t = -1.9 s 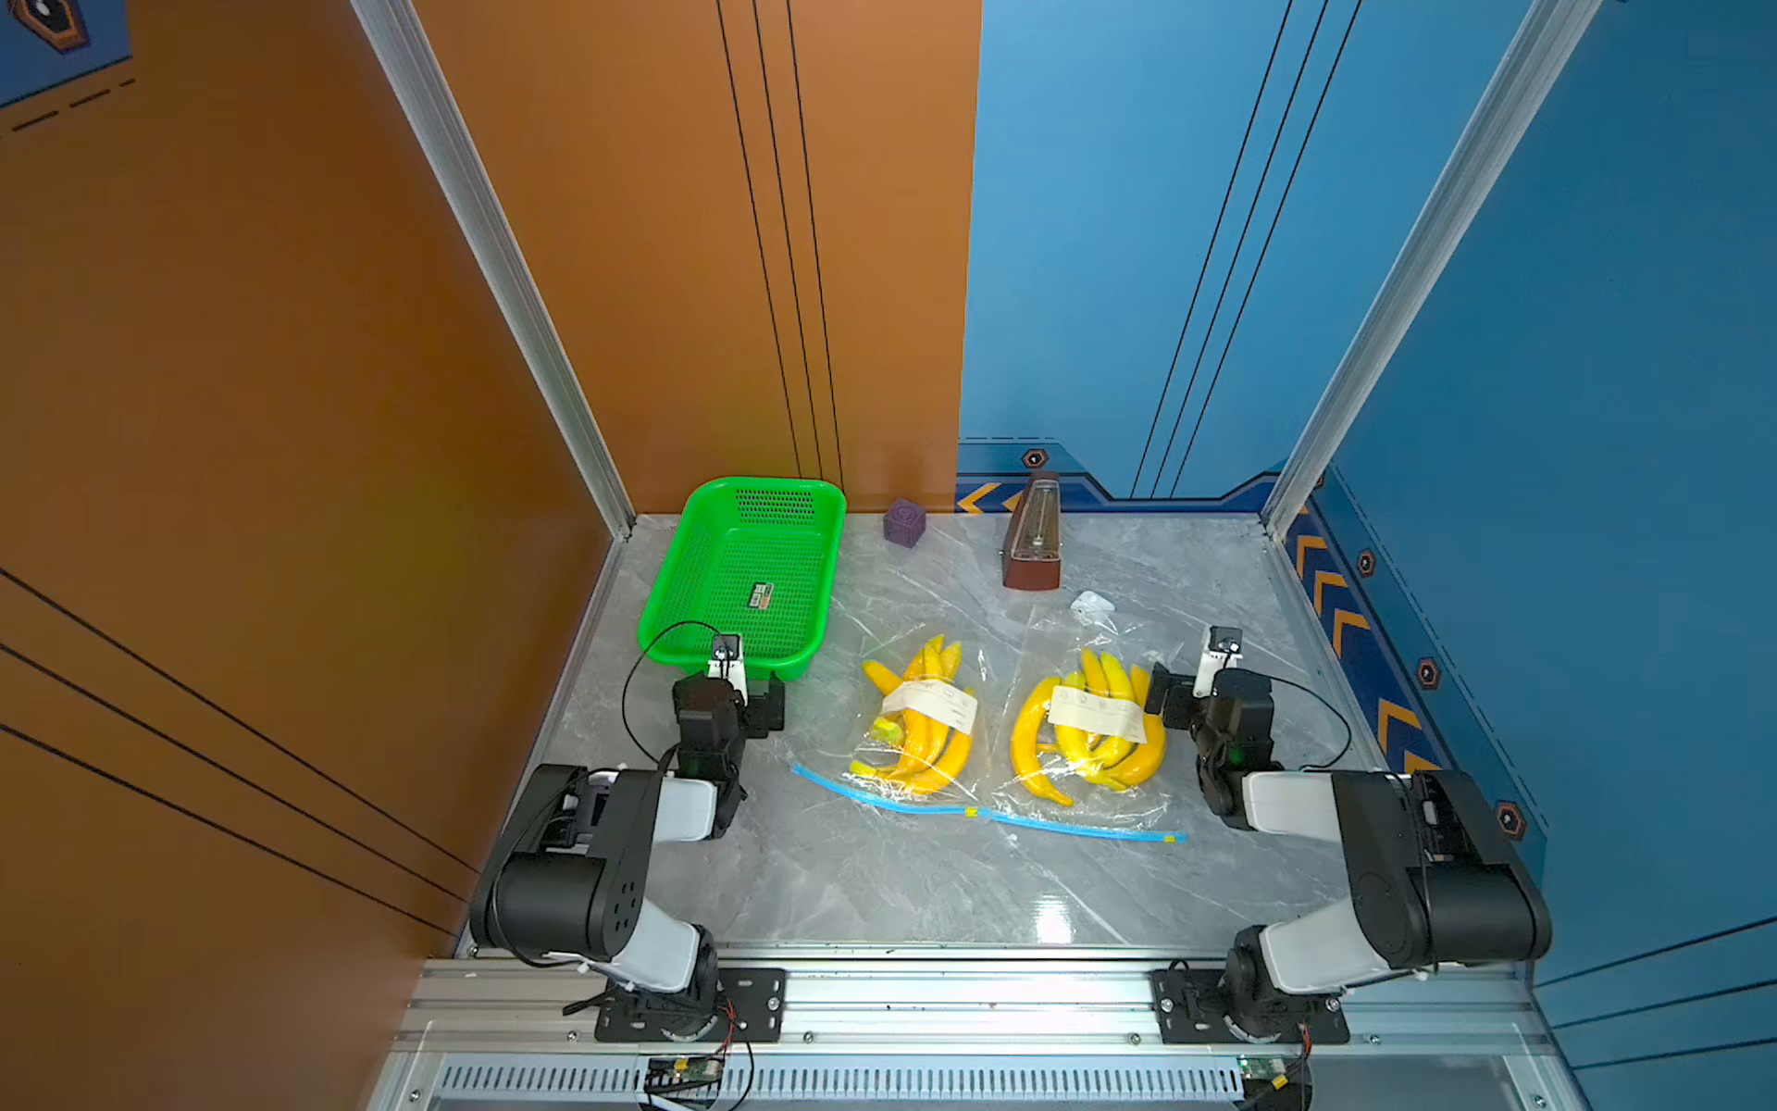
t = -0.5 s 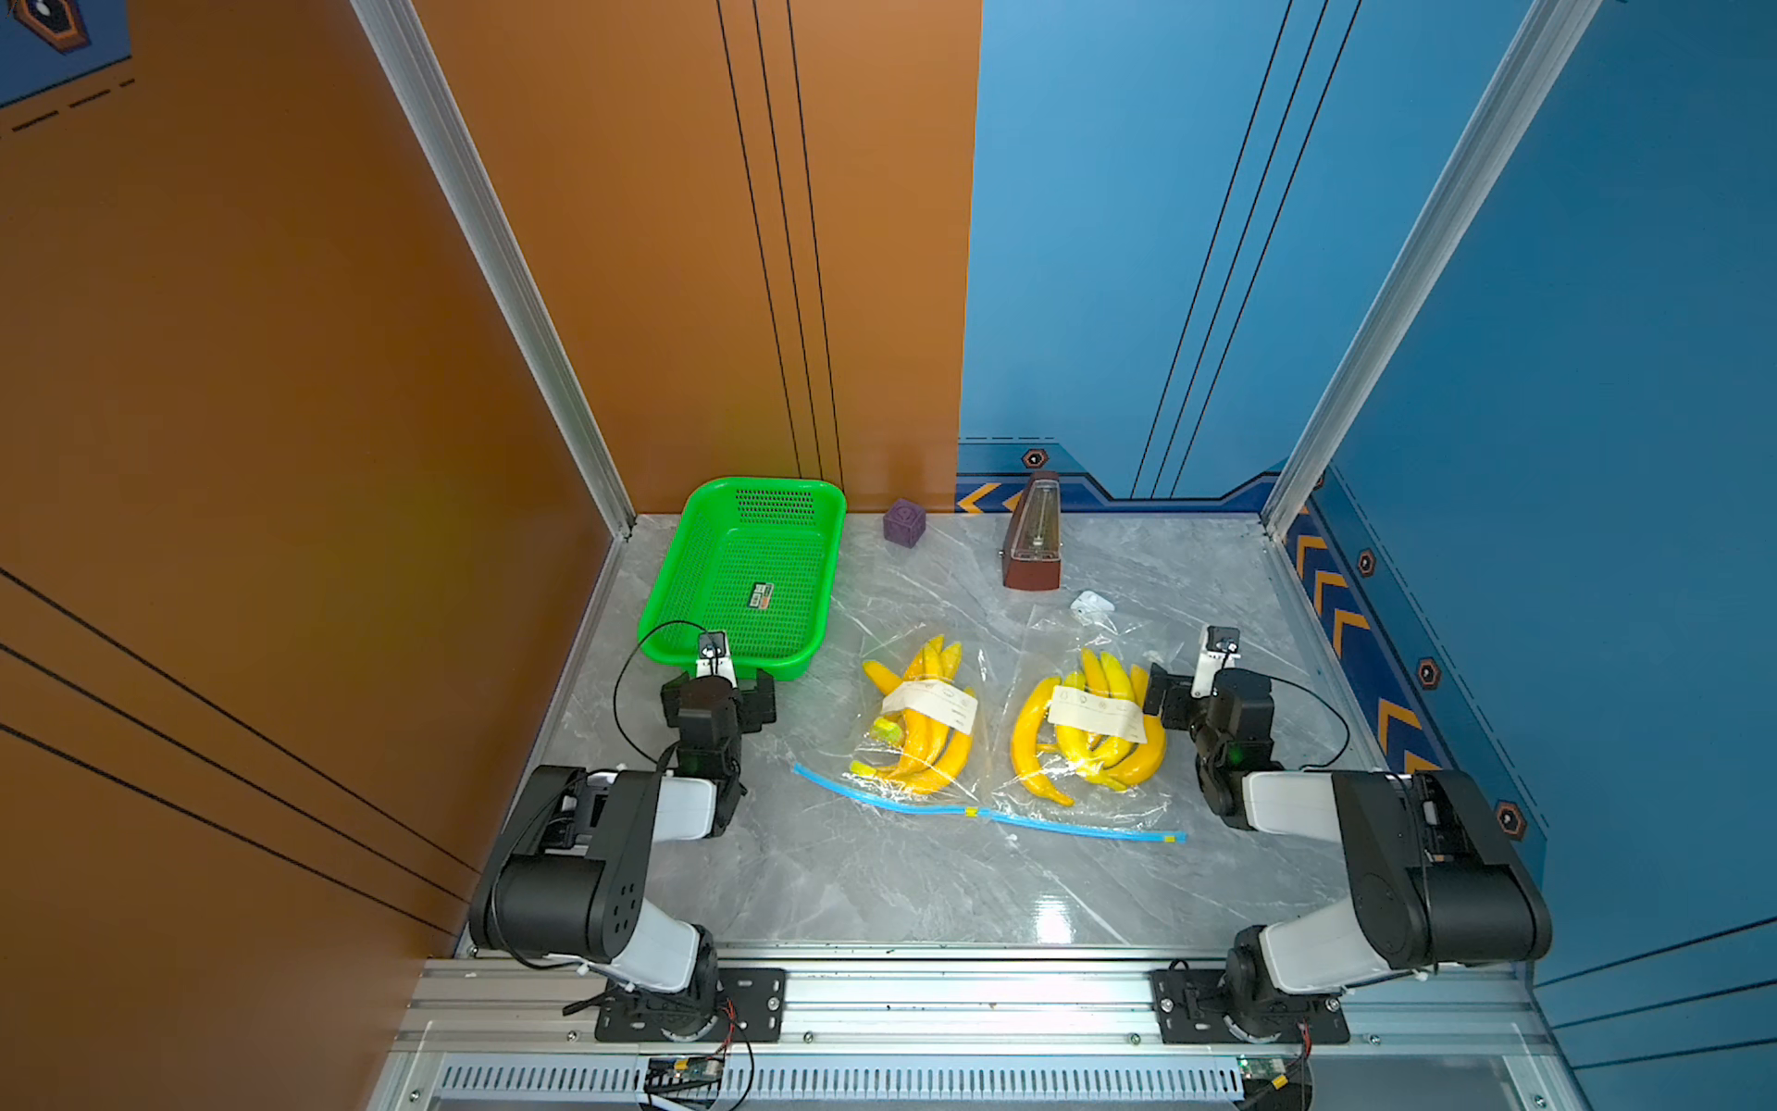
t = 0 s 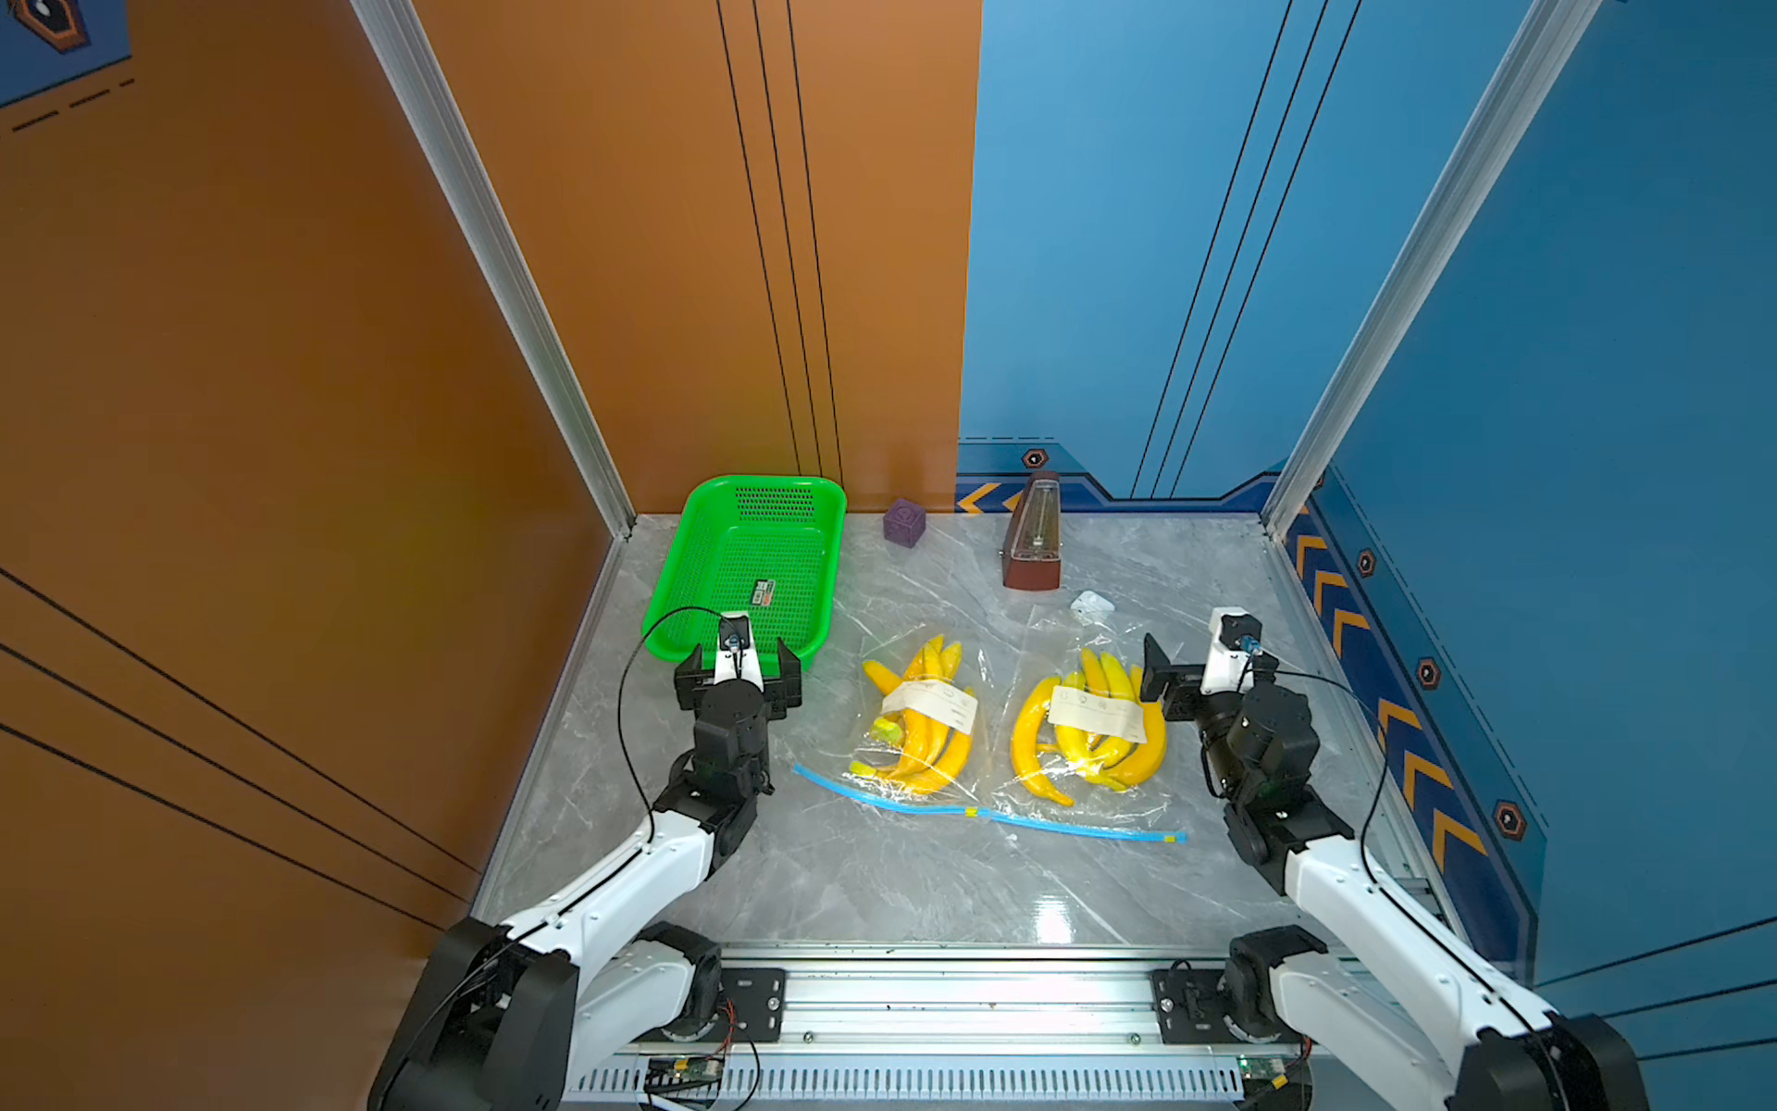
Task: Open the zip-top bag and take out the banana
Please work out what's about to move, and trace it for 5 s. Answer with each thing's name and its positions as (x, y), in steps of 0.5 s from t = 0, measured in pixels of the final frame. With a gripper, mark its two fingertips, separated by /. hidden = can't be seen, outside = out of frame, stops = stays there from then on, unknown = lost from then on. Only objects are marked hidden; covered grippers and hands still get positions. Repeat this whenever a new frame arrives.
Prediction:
robot's left gripper: (701, 648)/(776, 643) (675, 705)/(737, 672) (819, 745)/(885, 754) (890, 777)/(944, 825) (911, 790)/(951, 843) (920, 795)/(955, 845) stops
robot's right gripper: (1149, 637)/(1225, 635) (1159, 683)/(1215, 709) (1079, 767)/(1115, 791) (1002, 795)/(1032, 813) (985, 788)/(1004, 803) (975, 796)/(989, 807) (973, 800)/(991, 815) (960, 800)/(981, 823) (966, 793)/(982, 811) (986, 785)/(996, 798) (996, 785)/(999, 789)

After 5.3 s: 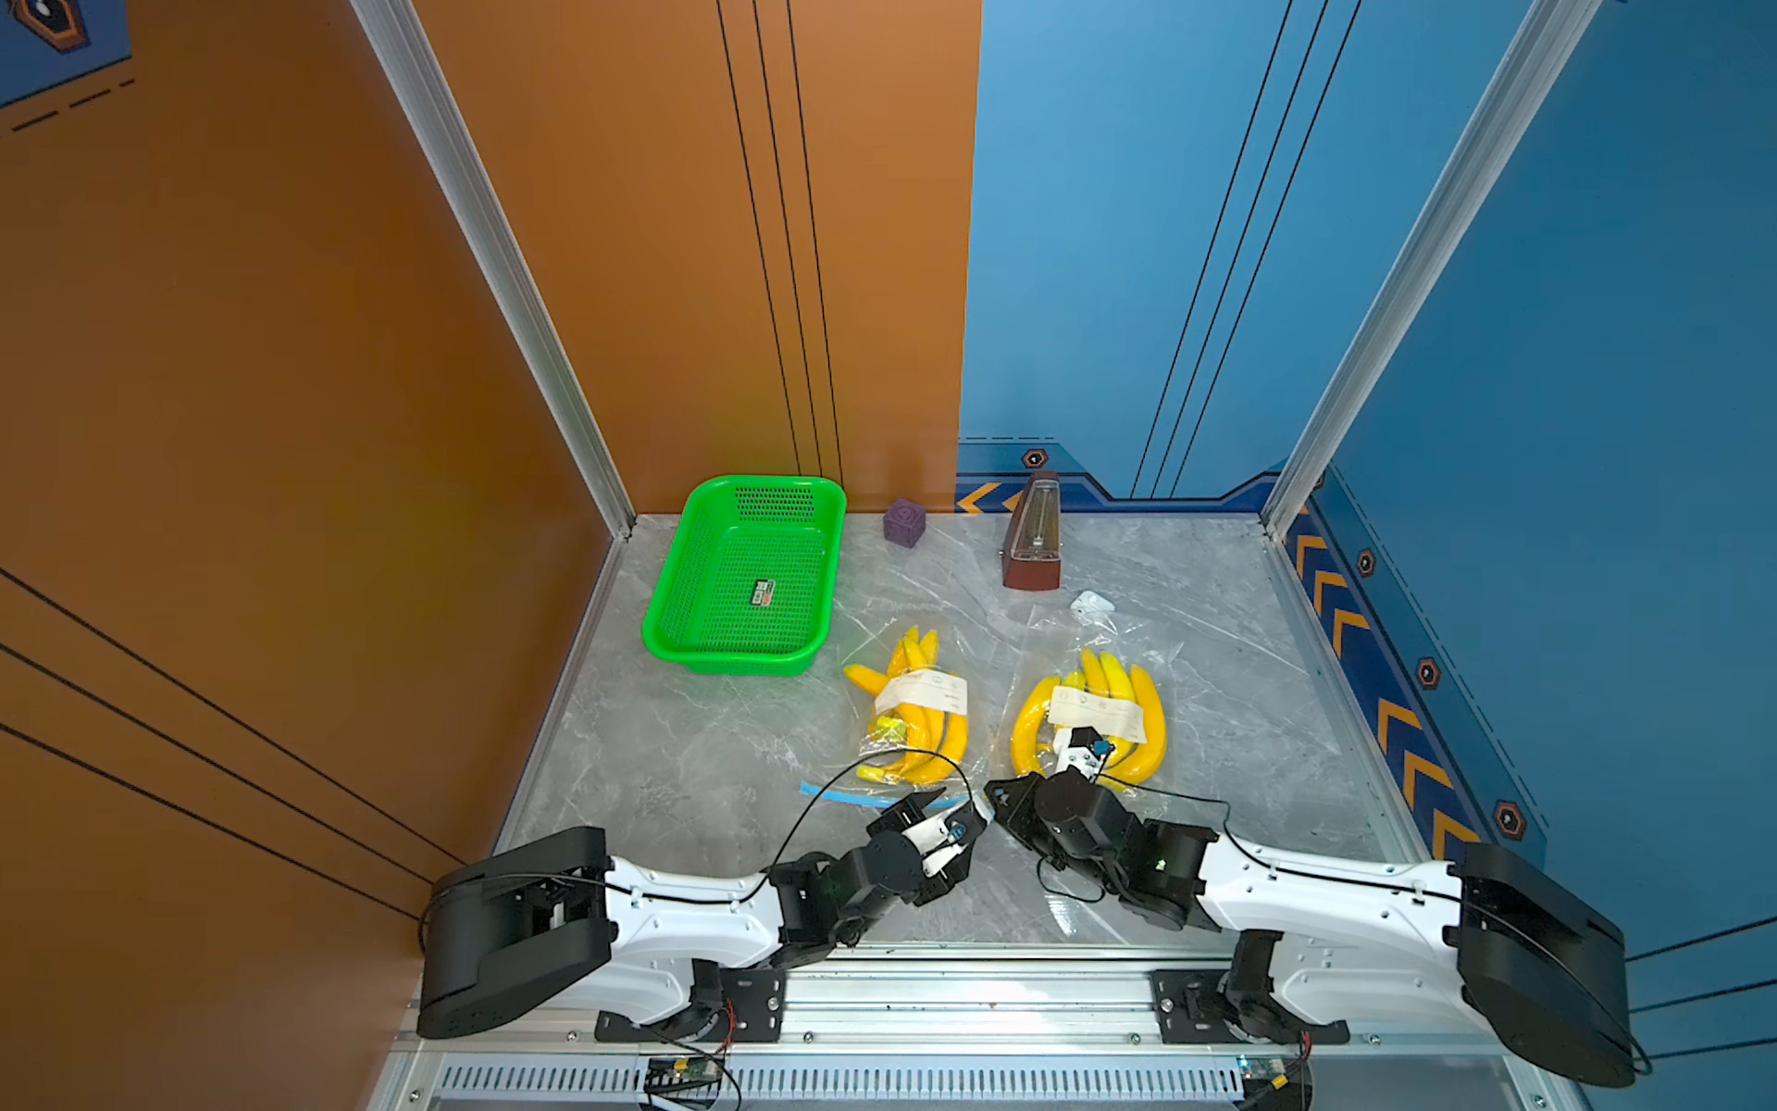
robot's left gripper: (943, 791)/(972, 834) (961, 784)/(975, 807) (970, 792)/(971, 794) (974, 796)/(976, 798) (979, 799)/(980, 801) (978, 791)/(992, 814) (980, 792)/(991, 811) (987, 797)/(1000, 821) (985, 806)/(997, 839) (989, 798)/(1001, 830) (999, 798)/(1006, 820)

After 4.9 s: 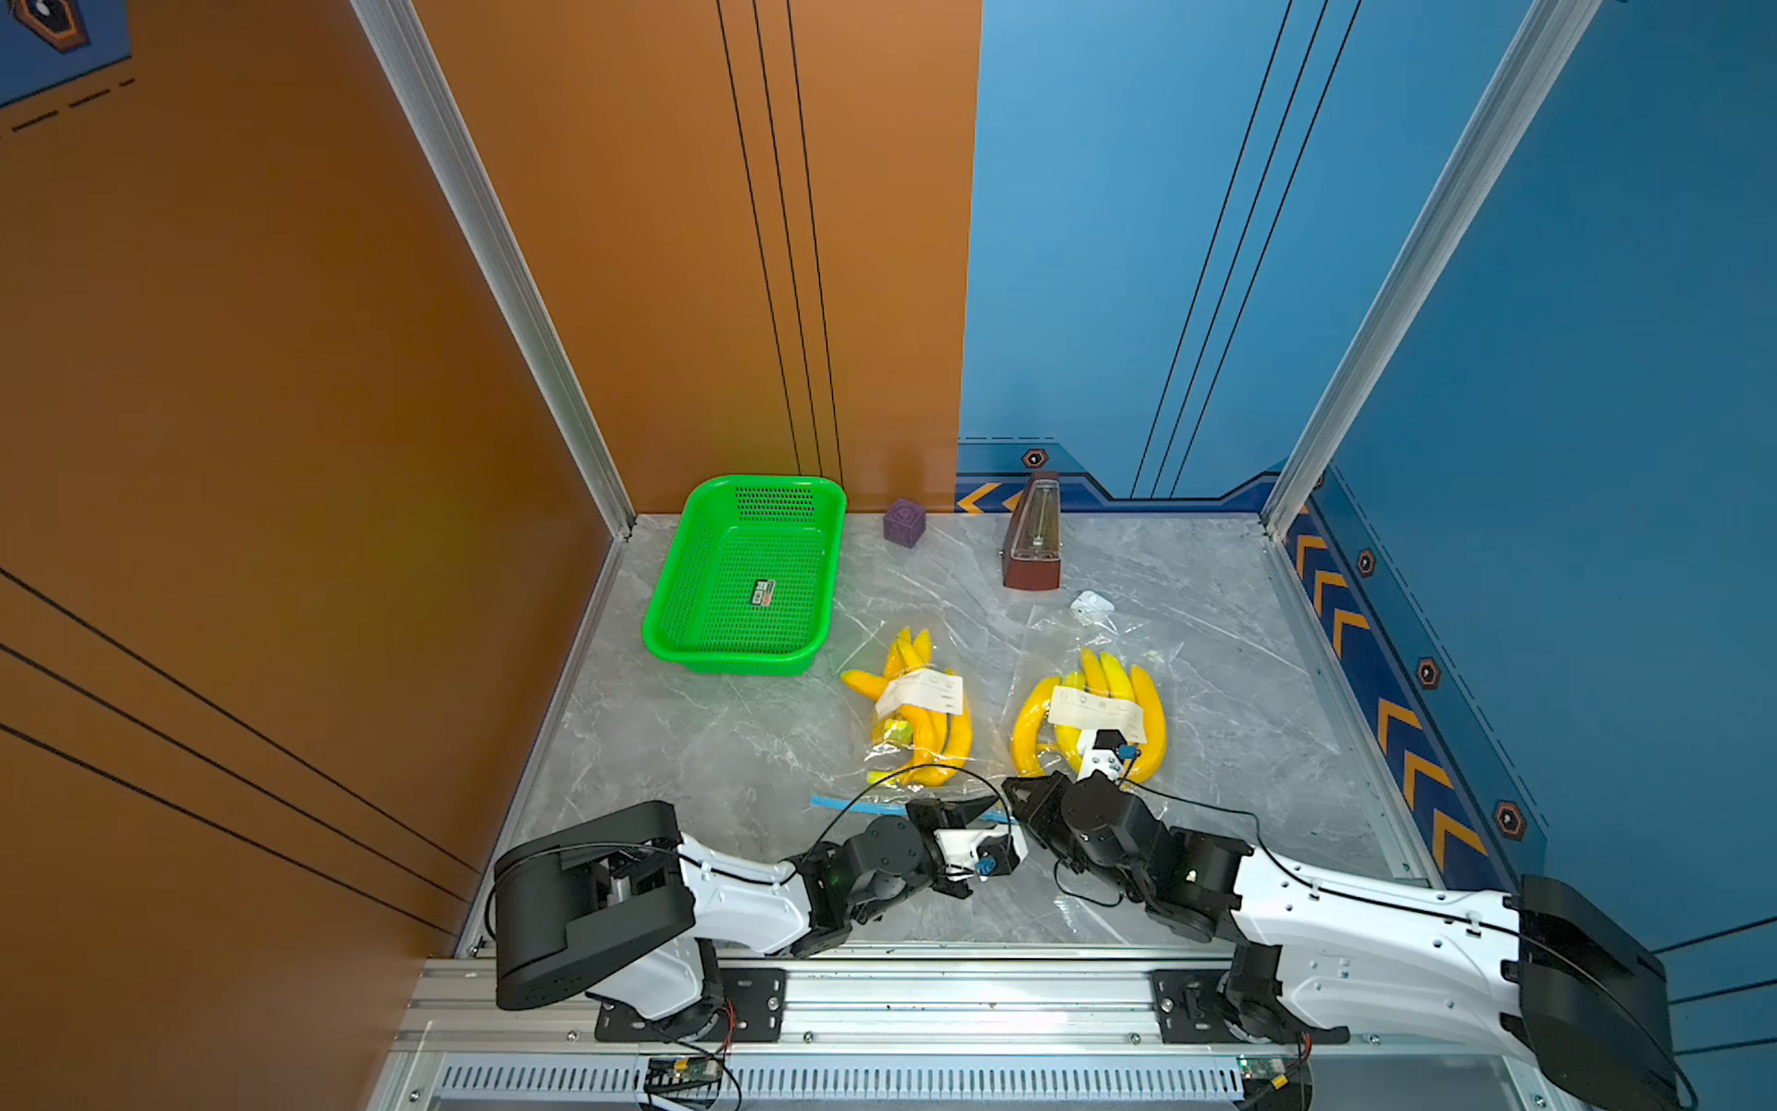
clear zip-top bag with blue zipper: (911, 714) (911, 714) (911, 714) (914, 715) (920, 717) (927, 717) (935, 717) (941, 716) (951, 713) (961, 710) (970, 709)
yellow banana bunch: (916, 708) (916, 708) (916, 708) (920, 710) (926, 711) (931, 711) (934, 711) (937, 711) (942, 710) (950, 708) (957, 706)
robot's left gripper: (996, 799)/(1005, 826) (1002, 791)/(1008, 809) (1001, 792)/(1006, 805) (1001, 793)/(1004, 800) (1000, 792)/(1003, 799) (986, 795)/(989, 801) (967, 805)/(970, 812) (955, 806)/(959, 812) stops
robot's right gripper: (1005, 784)/(1006, 785) (1005, 784)/(1006, 785) (1008, 784)/(1009, 784) (1013, 782)/(1013, 783) (1019, 781)/(1019, 782) (1026, 780)/(1026, 781) (1037, 769)/(1037, 770) (1052, 755)/(1052, 756) (1076, 743)/(1076, 744) (1094, 734)/(1095, 735) (1108, 725)/(1109, 726)

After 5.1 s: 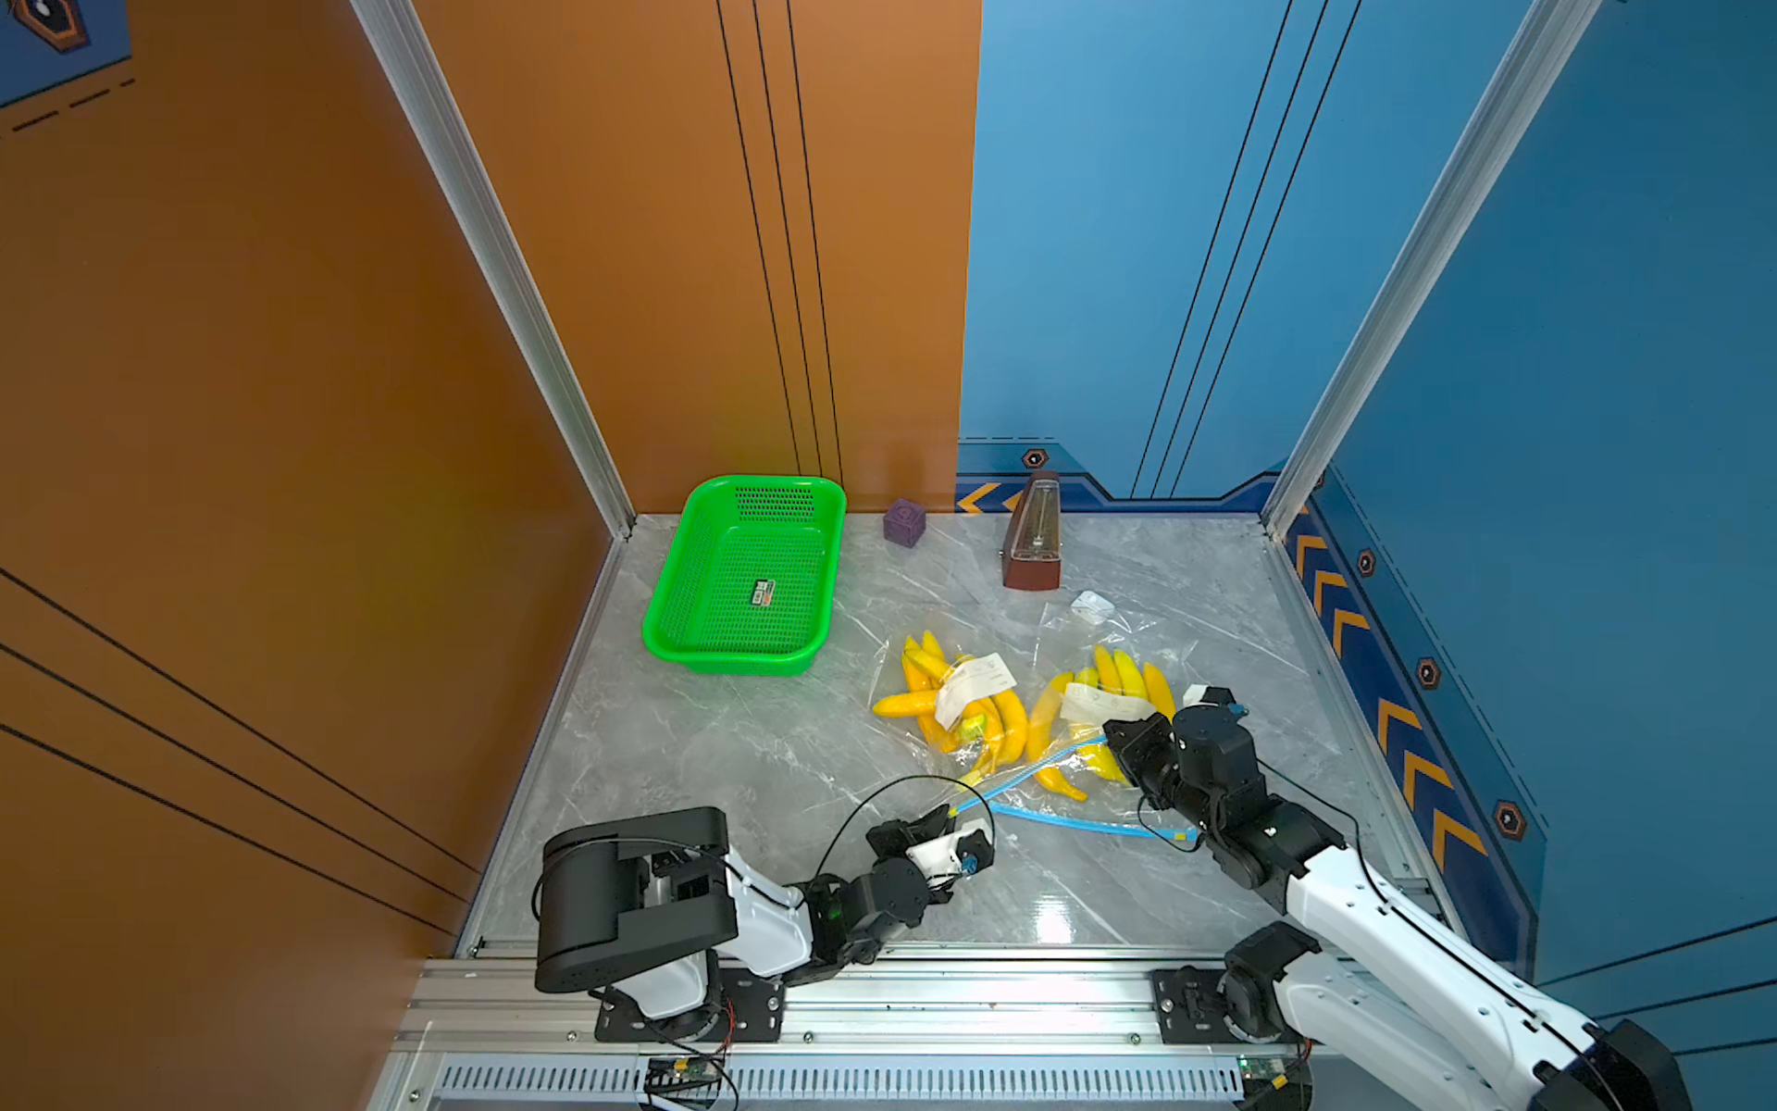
robot's left gripper: (946, 807)/(951, 816) (939, 806)/(951, 826) (973, 758)/(1006, 798) (997, 788)/(1014, 813) (980, 772)/(982, 774) (983, 774)/(987, 778) (982, 764)/(984, 765) (994, 754)/(995, 755) (999, 752)/(1000, 753) (1000, 749)/(1002, 750) (991, 740)/(993, 740)
robot's right gripper: (1107, 725)/(1108, 726) (1107, 726)/(1108, 727) (1107, 724)/(1108, 725) (1100, 727)/(1101, 728) (1099, 729)/(1100, 730) (1101, 732)/(1102, 732) (1096, 736)/(1097, 736) (1107, 728)/(1129, 748) (1054, 772)/(1077, 783) (1022, 723)/(1048, 735) (1043, 732)/(1050, 735)

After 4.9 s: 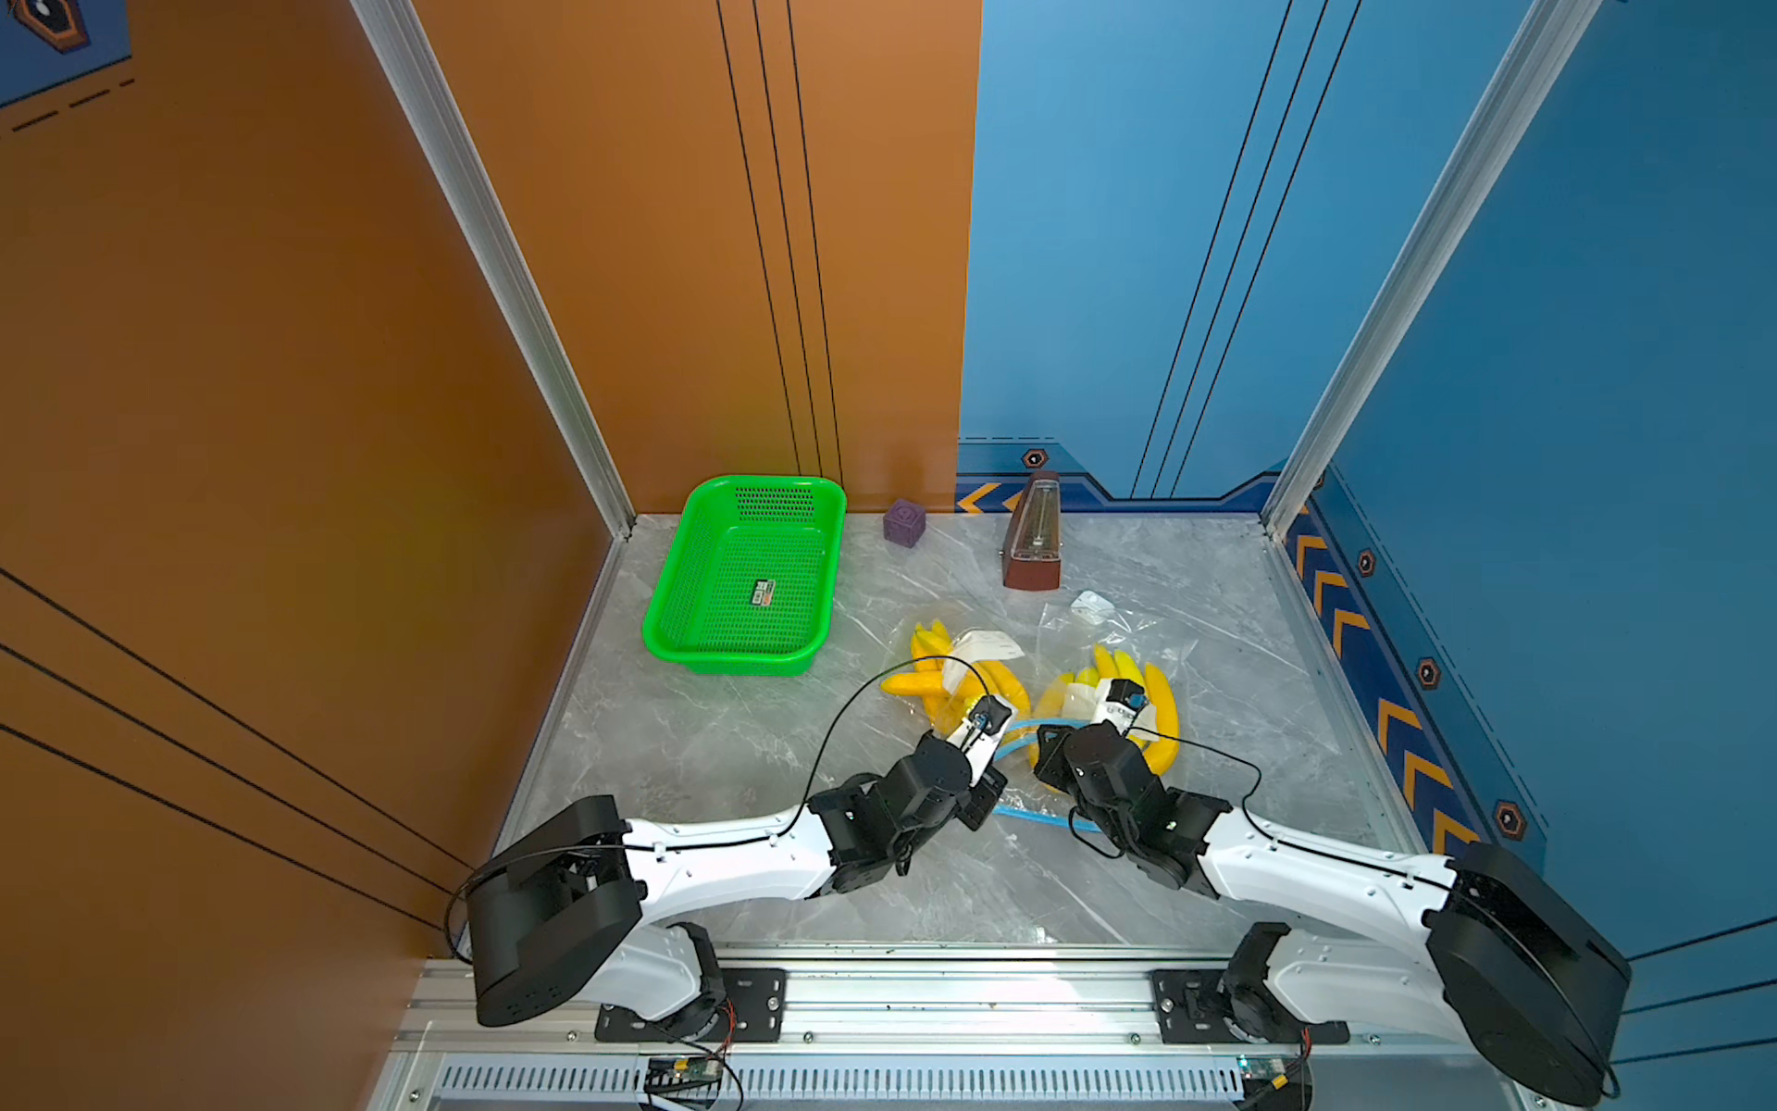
robot's left gripper: (995, 742)/(996, 743) (967, 715)/(968, 716) (952, 708)/(954, 709) (963, 713)/(964, 713) (977, 725)/(978, 726) (978, 721)/(979, 722) (925, 675)/(967, 697) (872, 650)/(923, 656) (899, 677)/(936, 682) (907, 688)/(930, 690) (904, 682)/(907, 682)
robot's right gripper: (1041, 728)/(1050, 733) (1059, 758)/(1060, 759) (1063, 764)/(1064, 765) (1046, 755)/(1067, 761) (1006, 767)/(1038, 762) (969, 729)/(1007, 721) (965, 711)/(1004, 702) (955, 709)/(995, 697) (940, 695)/(979, 683) (956, 678)/(977, 674) (967, 701)/(987, 697)

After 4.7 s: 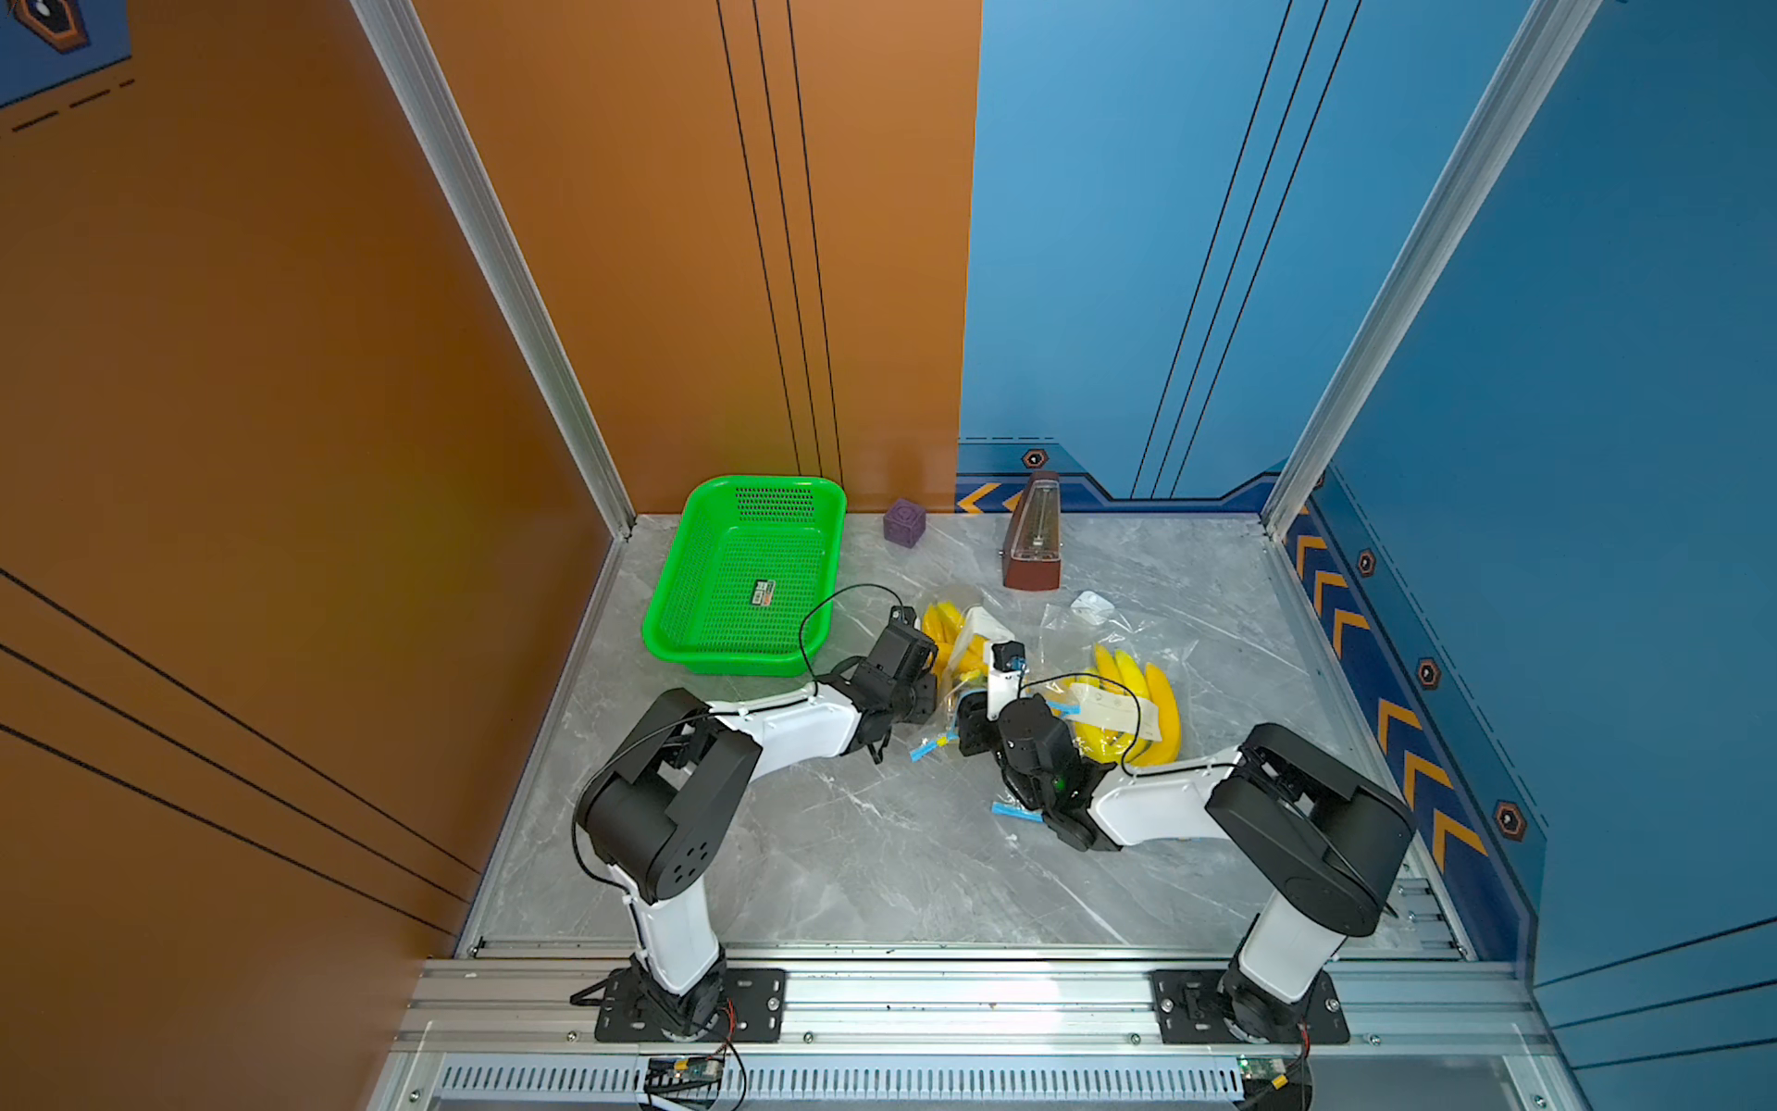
clear zip-top bag with blue zipper: (977, 675) (986, 692) (987, 699) (989, 704) (989, 705) (986, 707) (981, 710) (974, 708) (969, 700) (966, 685) (961, 675)
yellow banana bunch: (969, 667) (975, 686) (978, 695) (980, 701) (980, 703) (978, 705) (973, 712) (981, 731) (995, 752) (1013, 764) (1025, 764)
robot's left gripper: (907, 687)/(925, 689) (900, 681)/(910, 681) (876, 649)/(916, 647) (902, 654)/(938, 652) (871, 670)/(919, 665) (885, 687)/(926, 674) (910, 674)/(912, 673) (880, 648)/(881, 648) (877, 620)/(878, 620) (869, 615)/(870, 614) (859, 622)/(882, 616)
robot's right gripper: (956, 682)/(976, 678) (969, 712)/(988, 707) (976, 736)/(994, 730) (972, 740)/(991, 734) (977, 740)/(996, 734) (974, 744)/(992, 738) (970, 750)/(988, 743) (994, 771)/(1012, 763) (1026, 791)/(1045, 784) (1061, 810)/(1080, 802) (1073, 795)/(1091, 785)

